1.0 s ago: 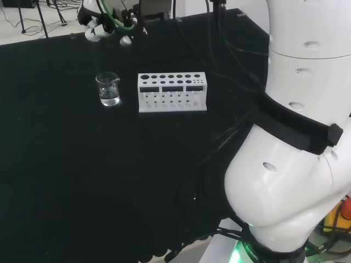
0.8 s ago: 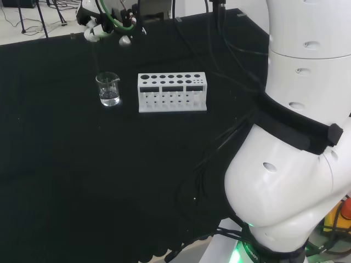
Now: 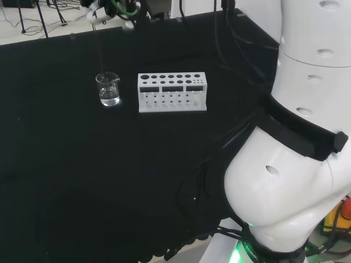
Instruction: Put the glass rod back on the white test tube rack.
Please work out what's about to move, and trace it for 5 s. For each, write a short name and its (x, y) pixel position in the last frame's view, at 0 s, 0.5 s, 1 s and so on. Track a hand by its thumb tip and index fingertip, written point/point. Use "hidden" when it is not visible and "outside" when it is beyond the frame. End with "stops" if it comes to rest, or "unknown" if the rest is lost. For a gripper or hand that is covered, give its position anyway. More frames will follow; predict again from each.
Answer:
glass rod: (98, 47) (109, 35) (129, 27) (169, 19) (190, 19) (192, 21) (190, 30) (187, 38) (187, 42) (187, 45) (188, 48)
five-fingered robot hand: (92, 19)/(94, 9) (104, 7)/(106, 3) (109, 2)/(111, 0) outside outside outside outside (186, 10)/(184, 4) (187, 13)/(184, 6) (188, 16)/(185, 8) (189, 19)/(187, 12)

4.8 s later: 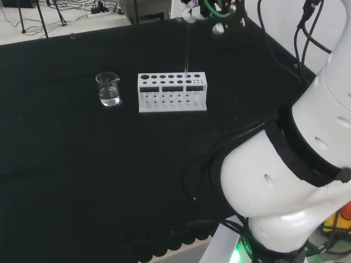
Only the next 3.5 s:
glass rod: (188, 46) (189, 50) (190, 55) (189, 62) (188, 69) (189, 73) (188, 76) (188, 76)
five-fingered robot hand: (188, 18)/(186, 10) (190, 22)/(188, 15) (190, 27)/(188, 20) (189, 34)/(186, 27) (189, 42)/(185, 33) (189, 46)/(184, 38) (191, 48)/(185, 36) (193, 45)/(186, 29)

